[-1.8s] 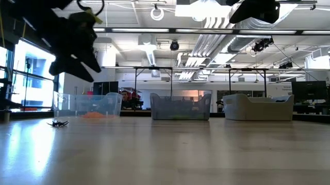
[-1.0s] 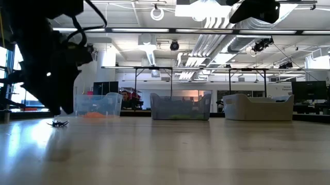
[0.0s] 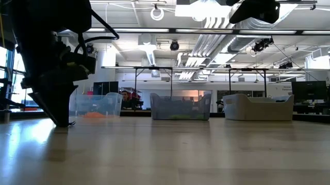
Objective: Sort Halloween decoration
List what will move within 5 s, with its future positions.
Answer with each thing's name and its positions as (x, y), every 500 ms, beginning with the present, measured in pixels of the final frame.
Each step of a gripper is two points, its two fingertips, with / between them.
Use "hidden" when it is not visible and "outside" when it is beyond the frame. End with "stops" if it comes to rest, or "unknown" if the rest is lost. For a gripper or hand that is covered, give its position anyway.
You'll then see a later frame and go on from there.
black toy spider: (65, 124) (83, 113) (111, 92) (157, 47) (170, 30) (175, 22) (176, 20) (176, 19) (176, 16) (176, 15) (182, 20)
robot's left gripper: (61, 129)/(64, 131) (69, 129)/(69, 129) (111, 96)/(111, 96) (162, 45)/(162, 45) (168, 38)/(168, 38) (174, 29)/(174, 29) (175, 26)/(175, 26) (176, 26)/(176, 26) (178, 22)/(178, 22) stops
robot's right gripper: (229, 7)/(232, 23) (229, 7)/(232, 23) (229, 7)/(232, 22) (229, 7)/(232, 22) (224, 10)/(226, 23) (218, 12)/(223, 25) (211, 21)/(219, 32) (204, 8)/(211, 23) (179, 0)/(184, 19) (174, 5)/(177, 17) (176, 10)/(176, 11)

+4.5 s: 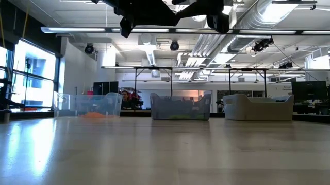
black toy spider: (176, 15) (182, 20) (187, 24) (235, 49) (265, 76) (260, 99) (258, 100) hidden hidden hidden hidden
robot's left gripper: (178, 22)/(178, 22) (178, 22)/(178, 22) (177, 25)/(180, 18) (175, 28)/(178, 19) (175, 29)/(178, 20) (174, 30)/(177, 22) (173, 34)/(176, 28) (173, 34)/(176, 28) (155, 37)/(159, 35) (100, 26)/(100, 22) outside
robot's right gripper: (174, 5)/(177, 17) (176, 10)/(176, 11) (186, 25)/(186, 25) (256, 48)/(256, 48) (263, 77)/(263, 77) (260, 98)/(260, 98) (253, 96)/(258, 97) (244, 83)/(253, 87) (229, 40)/(234, 47) outside/(187, 11) (174, 9)/(178, 27)

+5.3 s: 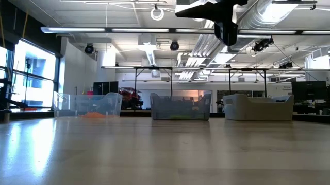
robot's left gripper: outside outside outside outside outside outside (59, 58)/(59, 58) outside outside outside outside
robot's right gripper: outside/(176, 15) outside/(180, 6) outside/(181, 6) outside/(181, 6) outside/(181, 6) outside/(181, 6) outside/(180, 10) outside outside outside outside

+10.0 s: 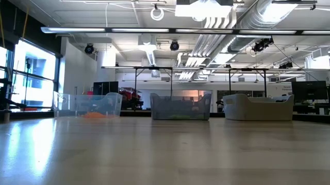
small black decoration: hidden hidden (257, 58) (255, 87) hidden hidden hidden hidden hidden hidden hidden
robot's left gripper: outside outside outside outside outside outside (82, 14)/(84, 11) (29, 36)/(19, 29) outside outside outside
robot's right gripper: outside outside (256, 59)/(256, 59) (253, 96)/(253, 96) (243, 98)/(247, 99) (240, 92)/(248, 94) (224, 59)/(229, 64) (209, 20)/(213, 32) (204, 39)/(209, 54) (208, 17)/(213, 38) (216, 11)/(219, 33)

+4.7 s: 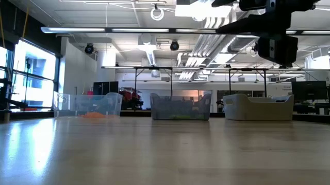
robot's left gripper: outside outside outside outside outside outside (96, 8)/(96, 8) outside outside outside outside
robot's right gripper: (214, 10)/(218, 32) (216, 11)/(219, 33) (216, 10)/(220, 33) (216, 10)/(220, 33) (216, 10)/(220, 33) (216, 10)/(220, 33) outside/(201, 6) outside outside outside outside

